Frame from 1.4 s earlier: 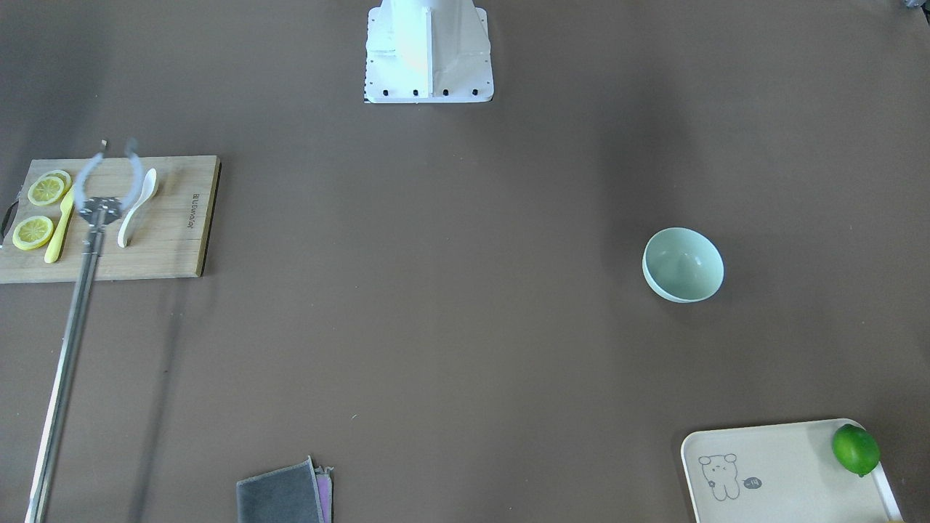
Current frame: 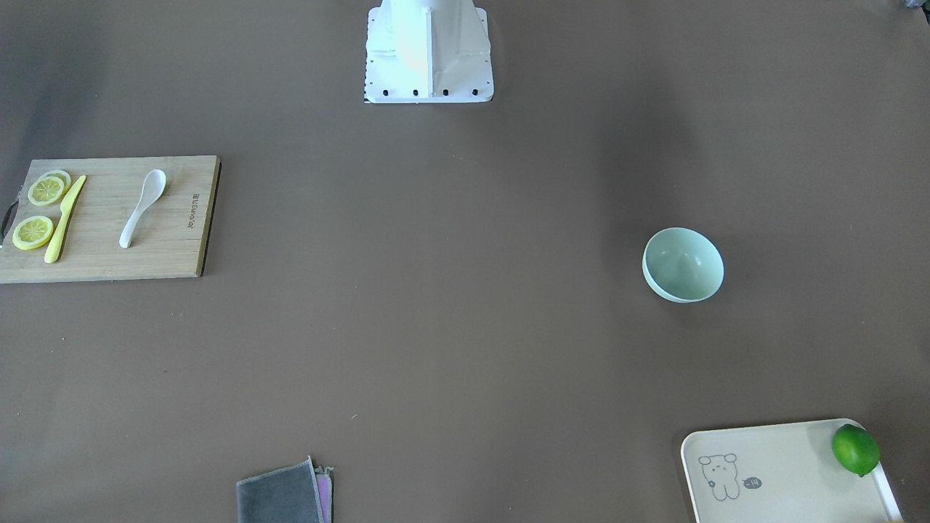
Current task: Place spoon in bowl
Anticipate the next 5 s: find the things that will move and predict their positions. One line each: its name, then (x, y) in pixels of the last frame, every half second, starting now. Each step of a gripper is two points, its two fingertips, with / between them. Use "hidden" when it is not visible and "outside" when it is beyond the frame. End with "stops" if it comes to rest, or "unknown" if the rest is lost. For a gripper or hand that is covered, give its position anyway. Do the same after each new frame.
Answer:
pale green bowl: (683, 264) (683, 264) (683, 264) (683, 264) (682, 265) (674, 265) (665, 266) (619, 265) (541, 258) (485, 243) (455, 236)
robot's left gripper: outside outside outside/(896, 194) (845, 257)/(796, 240) (782, 274)/(736, 259) (744, 279)/(702, 265) (710, 277)/(703, 275) (663, 285)/(661, 284) (556, 264)/(553, 263) (499, 243)/(496, 243) (510, 242)/(483, 238)
robot's right gripper: outside outside outside (20, 224)/outside (38, 226)/outside stops

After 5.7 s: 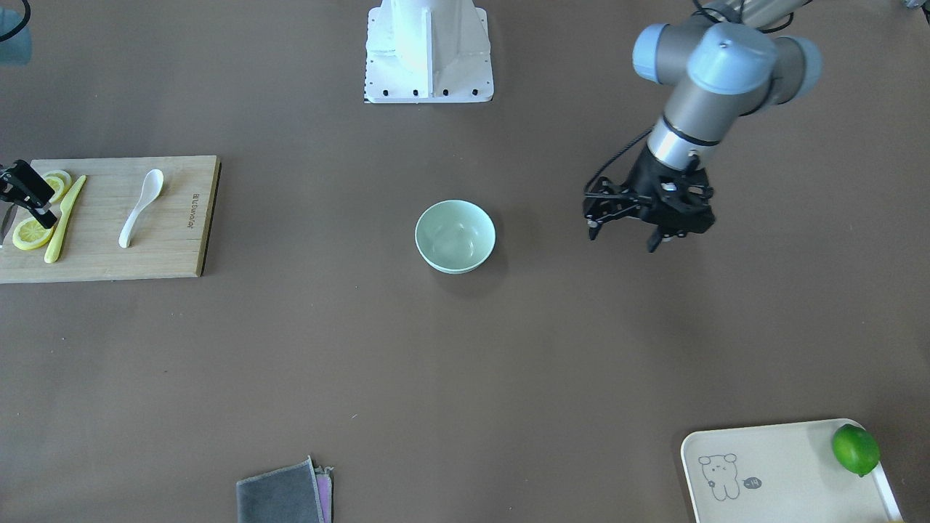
white ceramic spoon: (142, 203) (142, 203) (142, 203) (149, 203) (161, 202) (183, 203) (311, 209) (380, 226) (442, 242) stops
robot's left gripper: (703, 249)/(648, 235) (801, 246)/(743, 228) (804, 245)/(746, 228) (803, 245)/(745, 228) (802, 245)/(744, 228) (802, 246)/(744, 229) (802, 246)/(744, 229) (802, 246)/(744, 229) (802, 246)/(744, 229) (802, 246)/(745, 229) (817, 256)/(763, 239)
robot's right gripper: (56, 225)/outside (112, 228)/(62, 222) (137, 225)/(98, 220) (146, 222)/(112, 218) (141, 220)/(132, 219) (183, 222)/(174, 221) (304, 226)/(296, 223) (416, 234)/(409, 229) (442, 234)/(425, 224) (423, 228)/(373, 211) (293, 225)/(232, 219)

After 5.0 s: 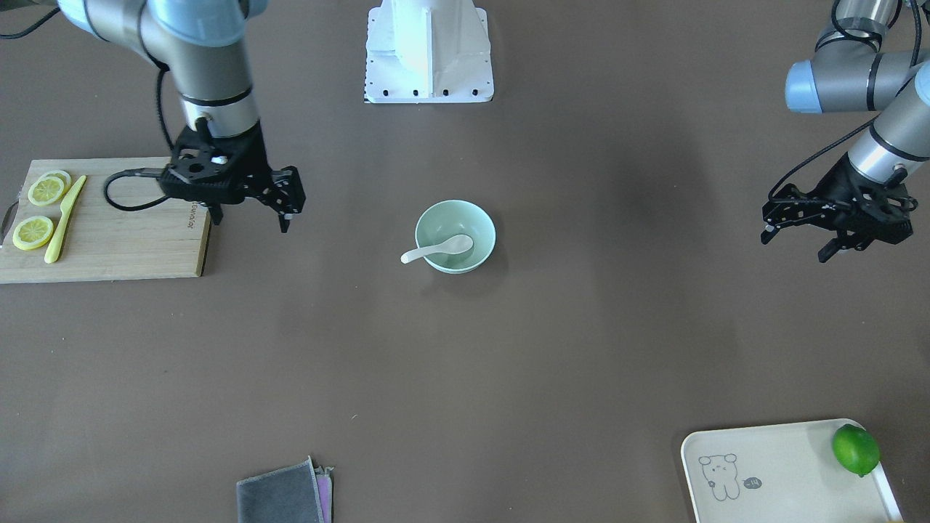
robot's left gripper: (820, 257)/(767, 240) (858, 242)/(808, 228) outside/(920, 194) outside outside stops
robot's right gripper: (280, 226)/(218, 220) (109, 224)/(33, 229) outside outside outside outside outside stops

